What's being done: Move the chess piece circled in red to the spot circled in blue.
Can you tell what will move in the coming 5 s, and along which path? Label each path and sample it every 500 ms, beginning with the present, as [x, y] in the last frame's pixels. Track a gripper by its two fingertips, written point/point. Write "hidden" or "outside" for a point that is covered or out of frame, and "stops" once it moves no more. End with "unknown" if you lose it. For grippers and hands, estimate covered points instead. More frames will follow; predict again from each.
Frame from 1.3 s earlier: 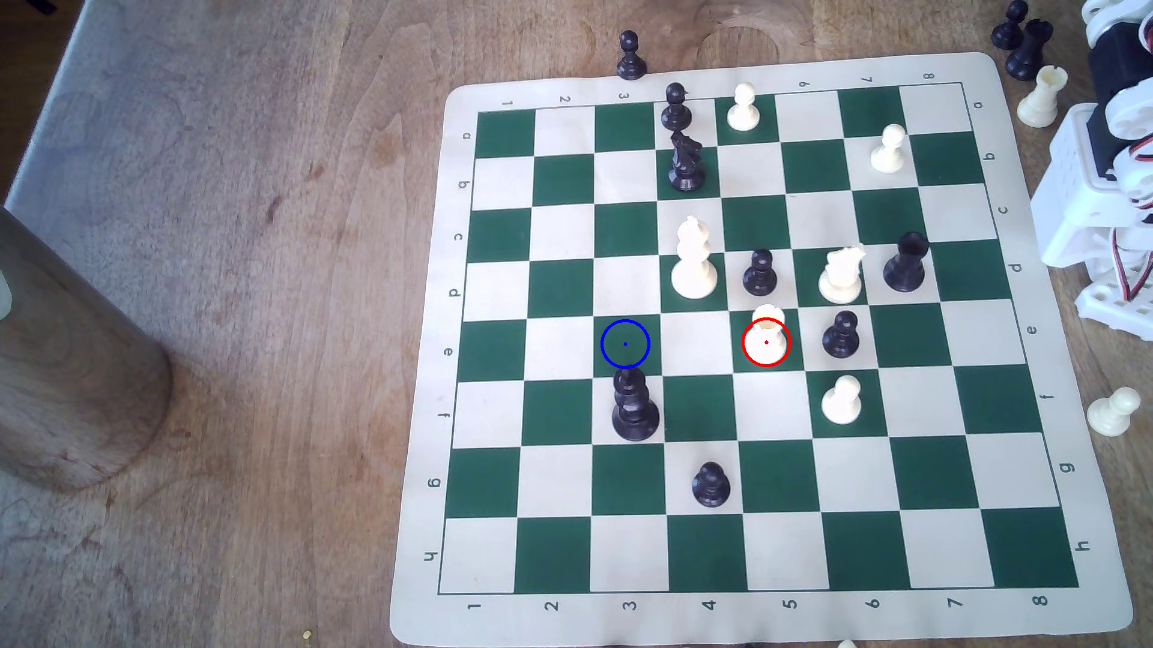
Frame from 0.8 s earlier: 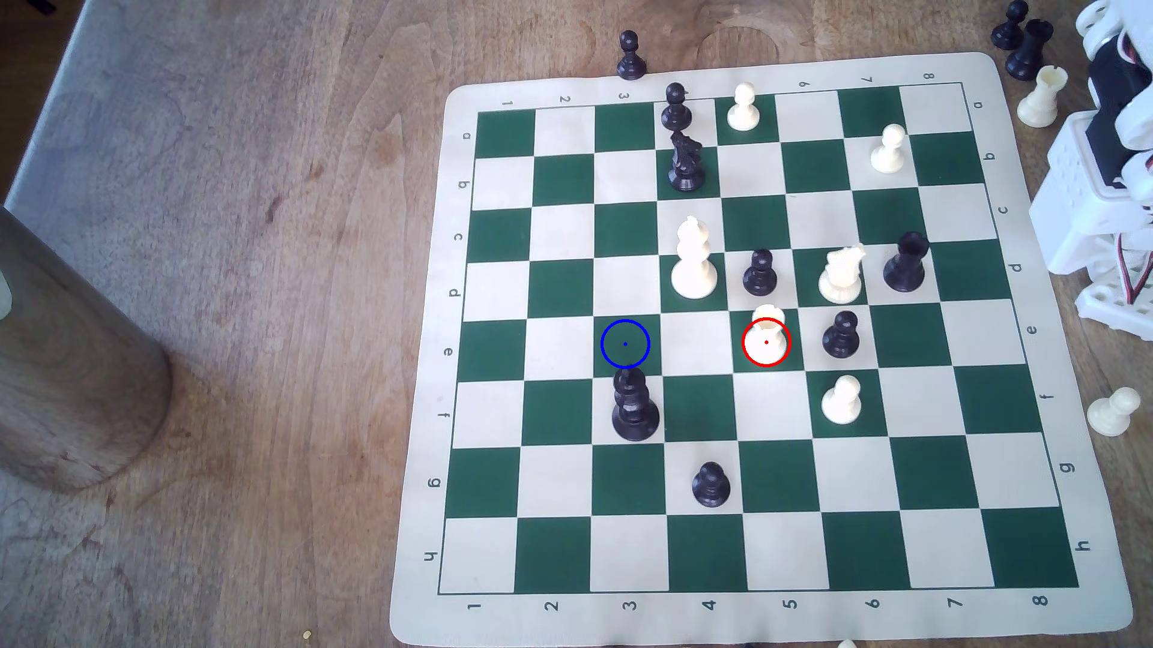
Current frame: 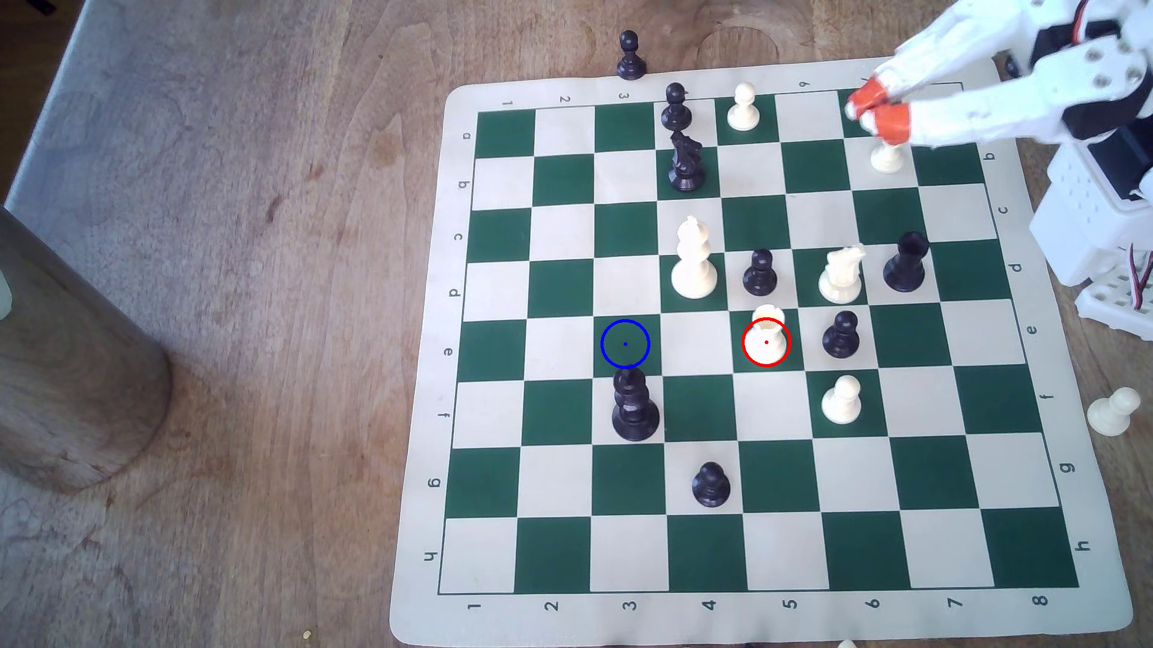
white pawn: [767, 335] [767, 335] [767, 335] [767, 335] [767, 335] [767, 335] [767, 335] [767, 335] [767, 333] [766, 312] [749, 267]
gripper: [840, 136]/[840, 136] [877, 227]/[877, 229] [825, 270]/[828, 290] [800, 301]/[798, 324] [769, 310]/[766, 336] [761, 318]/[758, 347] [756, 318]/[752, 347] [758, 322]/[755, 351] [760, 327]/[758, 343] [765, 311]/[764, 322] [743, 238]/[741, 248]

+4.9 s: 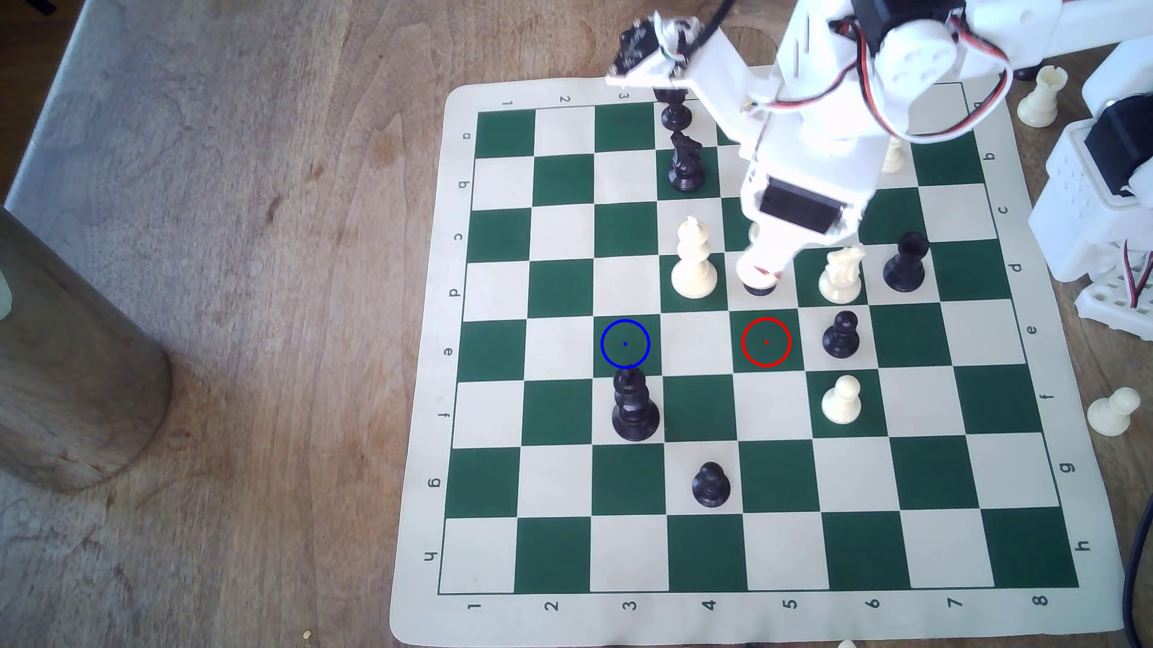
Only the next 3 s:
white pawn: [758, 263] [713, 286] [667, 308] [622, 331] stops
gripper: [760, 252]/[759, 262] [667, 277]/[665, 288] [640, 309]/[638, 320] [617, 327]/[615, 337] [619, 327]/[618, 338] [623, 330]/[621, 340] [645, 328]/[643, 358]

